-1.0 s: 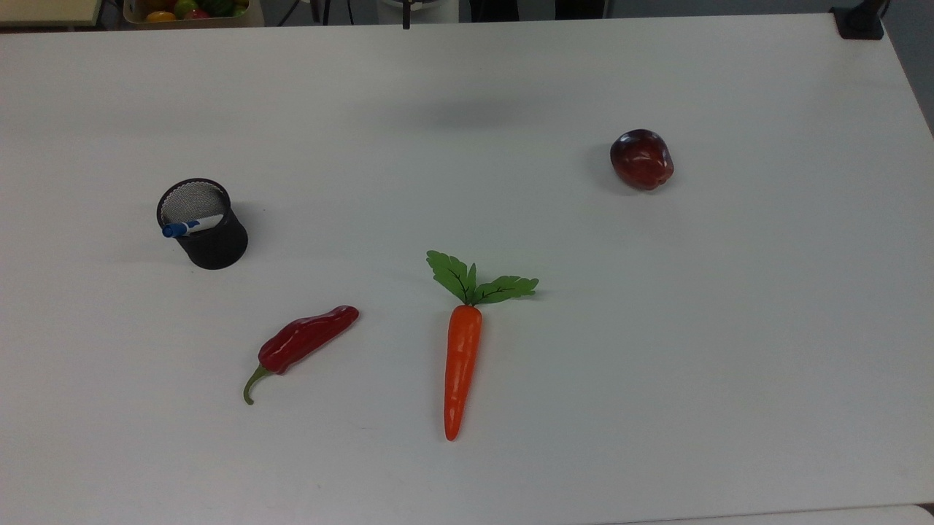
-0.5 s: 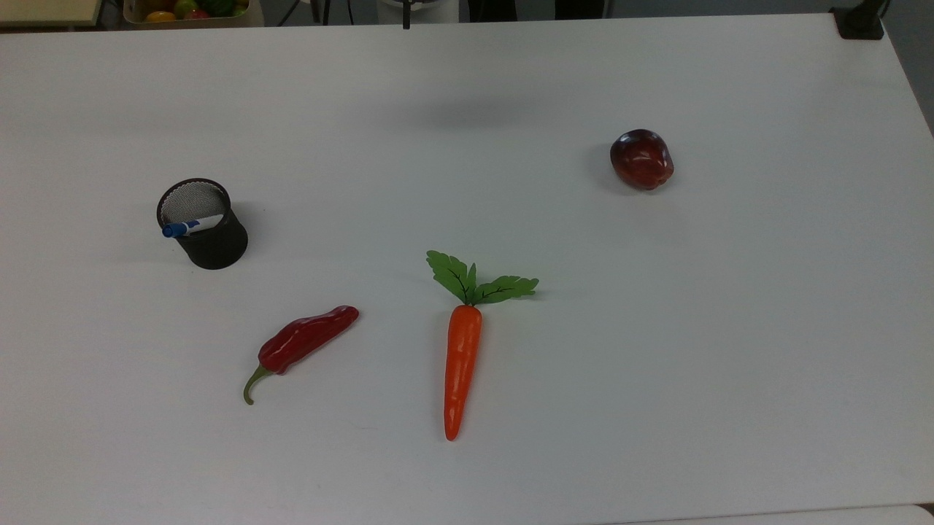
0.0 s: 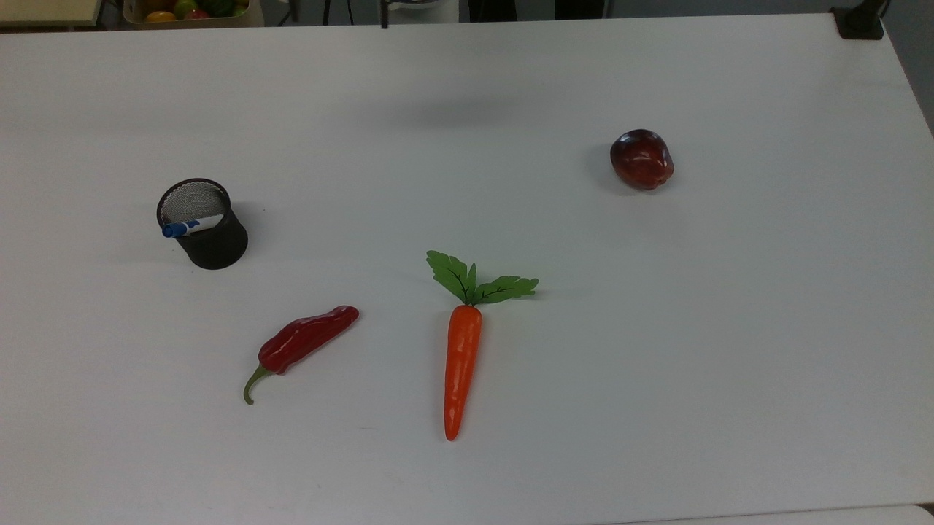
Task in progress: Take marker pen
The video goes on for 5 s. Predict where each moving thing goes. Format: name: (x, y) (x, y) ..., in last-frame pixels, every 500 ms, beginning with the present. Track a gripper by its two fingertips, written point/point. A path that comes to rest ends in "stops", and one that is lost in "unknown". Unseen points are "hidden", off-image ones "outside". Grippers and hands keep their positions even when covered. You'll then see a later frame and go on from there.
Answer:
blue and white marker pen: (198, 226) (198, 226) (198, 226) (198, 226) (198, 226) (199, 227) (198, 229) (181, 220) (185, 195) (277, 172) (390, 156)
gripper: (298, 17)/(378, 23) (189, 7)/(272, 13) (120, 74)/(202, 87) (119, 152)/(191, 170) (138, 196)/(192, 225) (163, 229)/(190, 244) (171, 234)/(181, 240) (151, 228)/(161, 234) (107, 185)/(119, 191) (198, 186)/(212, 191) (386, 179)/(400, 181)

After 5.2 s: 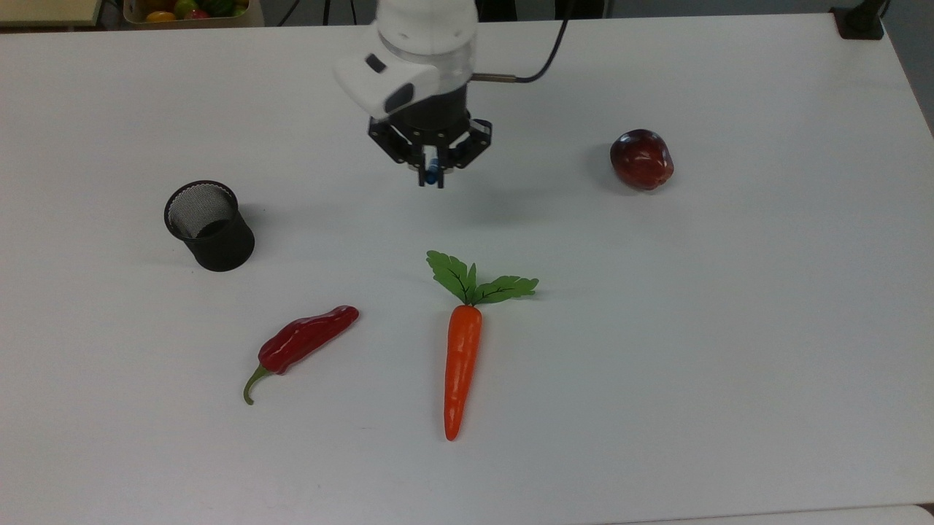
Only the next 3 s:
blue and white marker pen: (432, 152) (461, 161) (468, 168) (470, 183) (471, 202) stops
gripper: (422, 181)/(436, 182) (453, 198)/(466, 199) (462, 204)/(474, 205) (442, 203)/(487, 204) (429, 192)/(496, 194) (385, 111)/(461, 113) (308, 24)/(390, 30)

